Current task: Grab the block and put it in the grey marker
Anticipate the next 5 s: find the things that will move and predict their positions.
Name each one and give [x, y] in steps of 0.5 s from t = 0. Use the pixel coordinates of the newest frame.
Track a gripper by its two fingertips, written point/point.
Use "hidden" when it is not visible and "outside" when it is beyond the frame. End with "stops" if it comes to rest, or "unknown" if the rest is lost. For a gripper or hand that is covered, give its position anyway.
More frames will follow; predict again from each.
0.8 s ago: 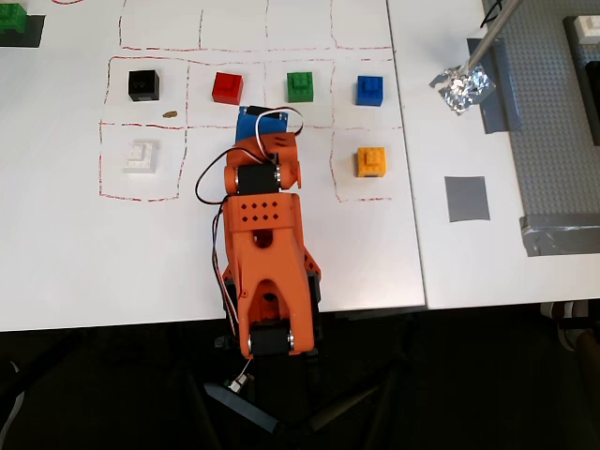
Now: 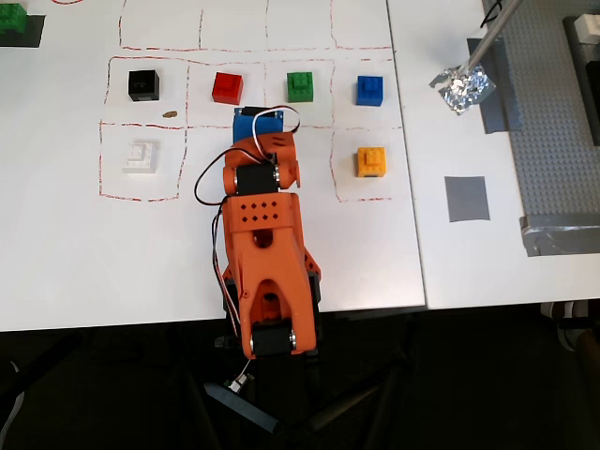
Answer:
gripper: [260, 121]/[260, 121] [257, 121]/[257, 121] [266, 118]/[266, 118] [294, 116]/[294, 116] [332, 134]/[358, 125] [346, 152]/[393, 146] [353, 155]/[400, 152] [353, 167]/[392, 168] [354, 167]/[376, 166] [382, 155]/[398, 138] [432, 182]/[439, 159]

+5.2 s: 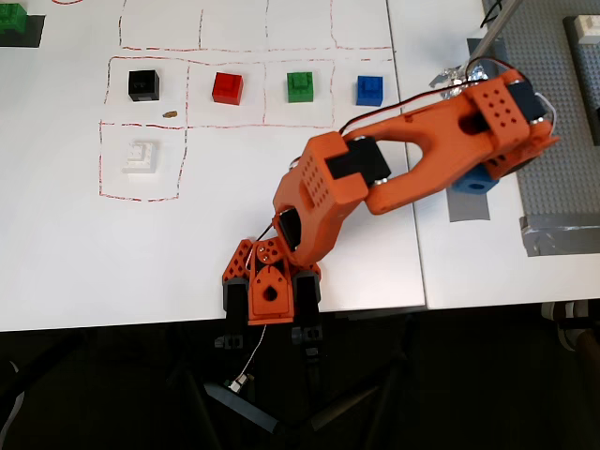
gripper: [453, 190]/[458, 167] [475, 218]/[477, 194] [477, 221]/[478, 197] [459, 224]/[458, 166] [419, 206]/[418, 161] [364, 154]/[364, 147] [300, 126]/[300, 126] [275, 112]/[275, 112] [268, 115]/[268, 115] [264, 120]/[264, 120] [264, 121]/[264, 121]

